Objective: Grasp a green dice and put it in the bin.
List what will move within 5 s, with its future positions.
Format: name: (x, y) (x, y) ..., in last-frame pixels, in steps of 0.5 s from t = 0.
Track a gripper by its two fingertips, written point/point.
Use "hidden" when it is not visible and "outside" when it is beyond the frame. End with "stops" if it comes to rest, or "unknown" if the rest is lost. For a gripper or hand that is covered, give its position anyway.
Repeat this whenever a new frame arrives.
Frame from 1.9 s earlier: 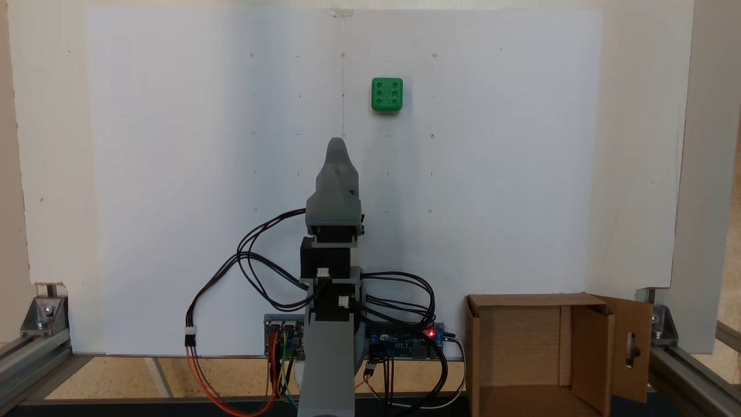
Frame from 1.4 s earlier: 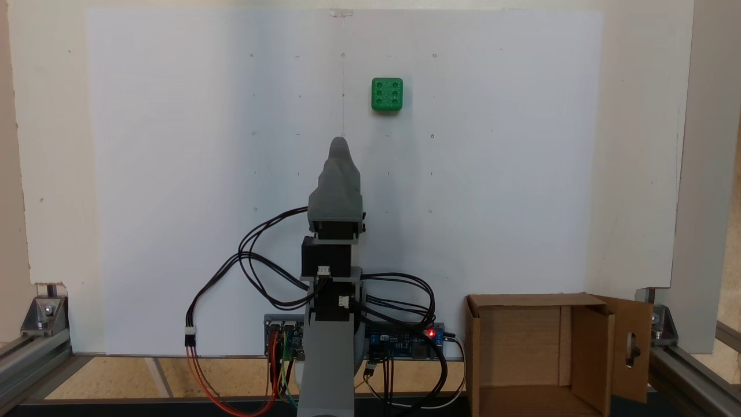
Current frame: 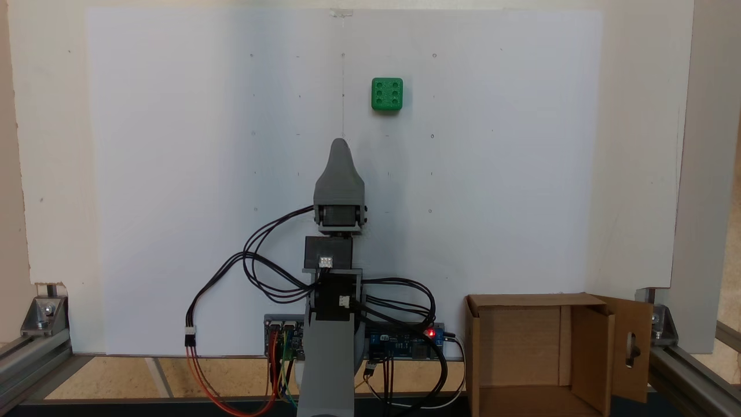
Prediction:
gripper: (336, 140)/(339, 146) (369, 103)/(365, 130) (377, 130)/(366, 175) (378, 92)/(368, 146) (371, 66)/(366, 120) (382, 50)/(377, 104) (391, 50)/(384, 104) (393, 46)/(386, 98) (393, 43)/(387, 93) (392, 48)/(386, 98) (391, 50)/(385, 99)

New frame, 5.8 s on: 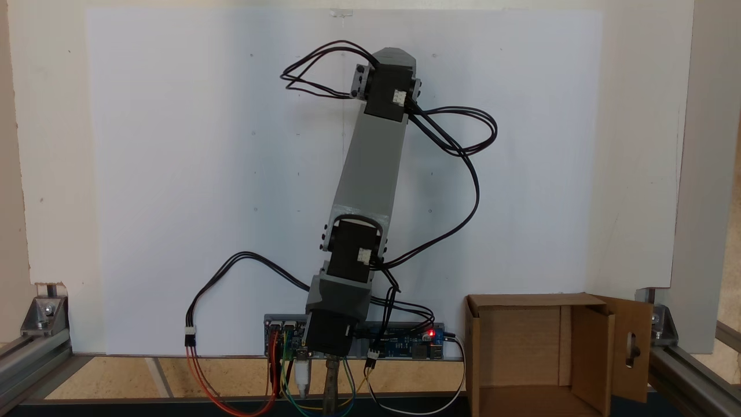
green dice: hidden hidden hidden hidden (558, 366) (543, 353) (533, 341) (529, 336) stops
gripper: (392, 46)/(387, 92) (393, 66)/(391, 89) (389, 87)/(385, 115) (522, 195)/(498, 212) (601, 388)/(572, 384) (607, 383)/(558, 377) (702, 335)/(628, 317) (430, 90)/(404, 120) (342, 102)/(336, 130) (339, 112)/(334, 123) (341, 153)/(337, 145)

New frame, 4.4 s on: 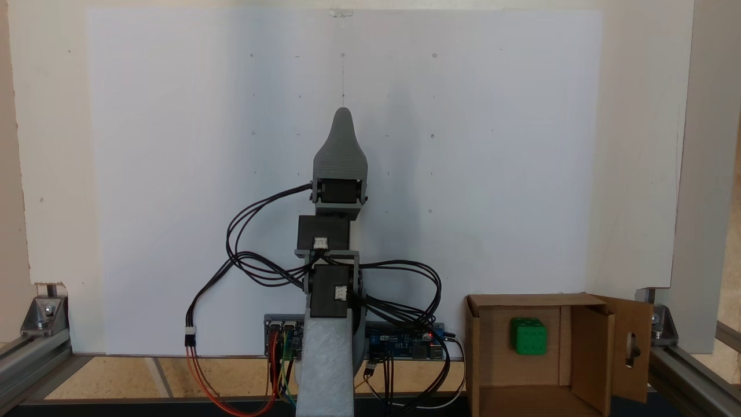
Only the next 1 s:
gripper: (339, 107)/(334, 121) (339, 143)/(335, 140) (341, 181)/(337, 159)

